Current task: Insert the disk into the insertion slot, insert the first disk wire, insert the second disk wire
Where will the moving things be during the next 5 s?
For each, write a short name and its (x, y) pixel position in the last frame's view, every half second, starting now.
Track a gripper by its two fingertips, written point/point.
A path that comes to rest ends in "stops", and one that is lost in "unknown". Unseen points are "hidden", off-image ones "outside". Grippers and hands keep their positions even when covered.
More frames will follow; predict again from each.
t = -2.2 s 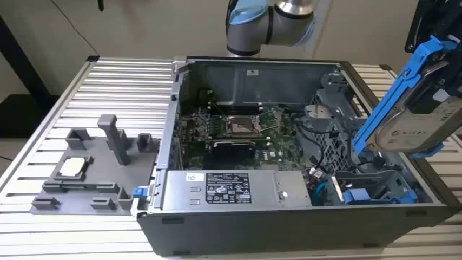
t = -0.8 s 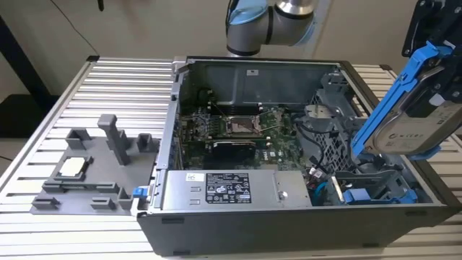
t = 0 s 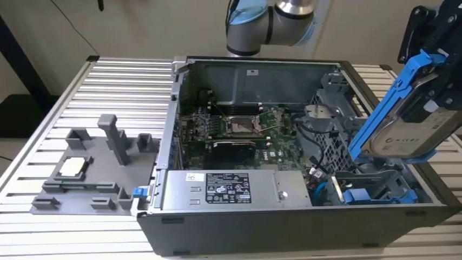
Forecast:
hard disk in blue caddy: (424, 113) (421, 116) (418, 120) (415, 123) (415, 124) (415, 126) (416, 129) (413, 132) (411, 136) (408, 140) (406, 144)
gripper: (399, 106)/(410, 119) (395, 110)/(406, 123) (392, 114)/(403, 128) (390, 117)/(401, 130) (390, 118)/(401, 131) (390, 119)/(401, 132) (391, 121)/(402, 134) (390, 125)/(401, 139) (389, 129)/(399, 142) (387, 132)/(397, 146) (385, 136)/(395, 149)

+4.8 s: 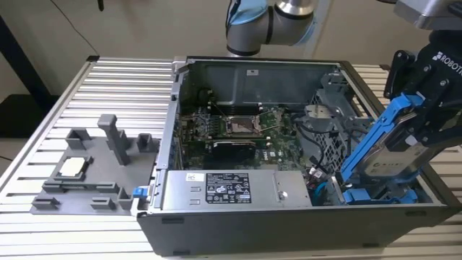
hard disk in blue caddy: (406, 142) (404, 146) (402, 148) (400, 151) (398, 153) (397, 155) (395, 158) (392, 162) (389, 165) (387, 168) (386, 170)
gripper: (386, 135)/(396, 148) (383, 138)/(393, 151) (381, 140)/(391, 154) (381, 142)/(390, 156) (380, 144)/(389, 158) (378, 146)/(387, 159) (375, 149)/(384, 162) (372, 152)/(381, 165) (369, 156)/(378, 169) (368, 158)/(376, 171) (367, 159)/(375, 172)

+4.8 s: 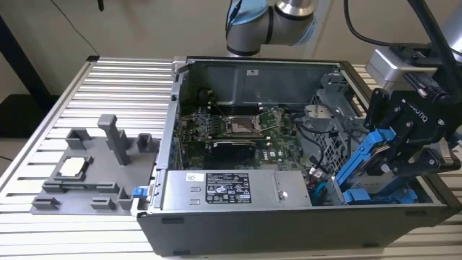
hard disk in blue caddy: (386, 170) (386, 170) (384, 173) (377, 181) (370, 189) (365, 195) stops
gripper: (367, 159)/(375, 172) (367, 159)/(375, 172) (367, 159)/(375, 173) (365, 155)/(378, 176) (366, 155)/(379, 176) (368, 152)/(382, 173) (370, 149)/(383, 170) (369, 140)/(381, 161) (372, 133)/(383, 154) (376, 132)/(387, 153) (379, 132)/(391, 152)

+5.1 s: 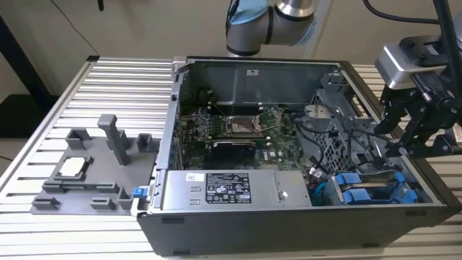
gripper: (381, 132)/(392, 152) (388, 131)/(400, 152) (392, 131)/(404, 152) (391, 132)/(403, 153) (391, 132)/(403, 153) (391, 132)/(403, 153) (393, 136)/(401, 150) (395, 140)/(398, 146) (395, 140)/(398, 146) (395, 142)/(398, 147) (395, 147)/(398, 152)

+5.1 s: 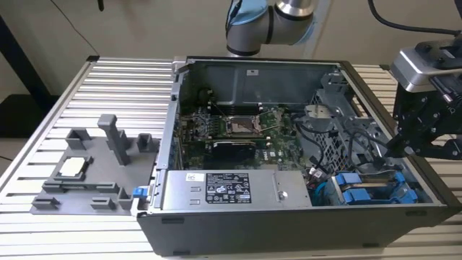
gripper: (395, 148)/(398, 153) (393, 150)/(396, 155) (392, 151)/(395, 157) (391, 153)/(394, 158) (390, 155)/(393, 160) (390, 158)/(393, 163) (388, 160)/(391, 165) (388, 161)/(391, 166) (388, 162)/(391, 167) stops

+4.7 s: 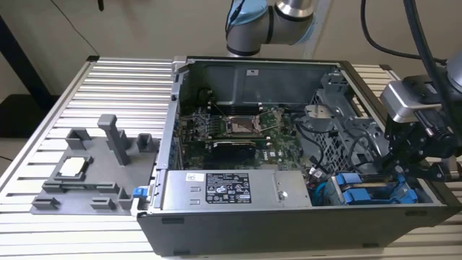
gripper: (387, 164)/(390, 170) (387, 165)/(390, 171) (387, 166)/(390, 171) (386, 167)/(389, 172) (386, 168)/(389, 173) (386, 168)/(389, 174) (385, 170)/(388, 175) (384, 170)/(387, 175) (384, 167)/(390, 176) (391, 158)/(397, 168) (399, 150)/(405, 159)

